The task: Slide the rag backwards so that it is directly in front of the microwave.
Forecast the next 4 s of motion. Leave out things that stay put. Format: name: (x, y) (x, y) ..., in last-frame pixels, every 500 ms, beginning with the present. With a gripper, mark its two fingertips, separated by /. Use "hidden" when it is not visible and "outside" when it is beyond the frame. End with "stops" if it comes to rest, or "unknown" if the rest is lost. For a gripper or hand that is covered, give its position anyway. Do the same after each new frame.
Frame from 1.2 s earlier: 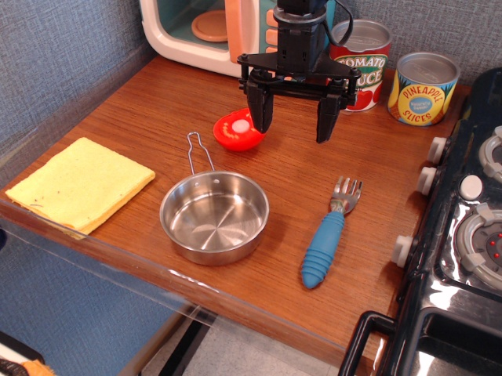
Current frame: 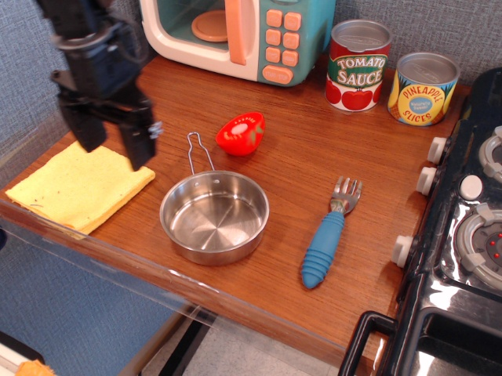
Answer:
yellow rag: (81, 186) (81, 186) (81, 186) (82, 177) (94, 151) (125, 124) (158, 108) (193, 104) (215, 107)
black robot gripper: (91, 150)/(139, 168) (60, 170)/(101, 190) (58, 173)/(97, 195) (64, 171)/(100, 191) (76, 146)/(114, 163) (107, 122)/(145, 134) (141, 106)/(178, 118) (172, 70)/(212, 78) (164, 39)/(210, 45)

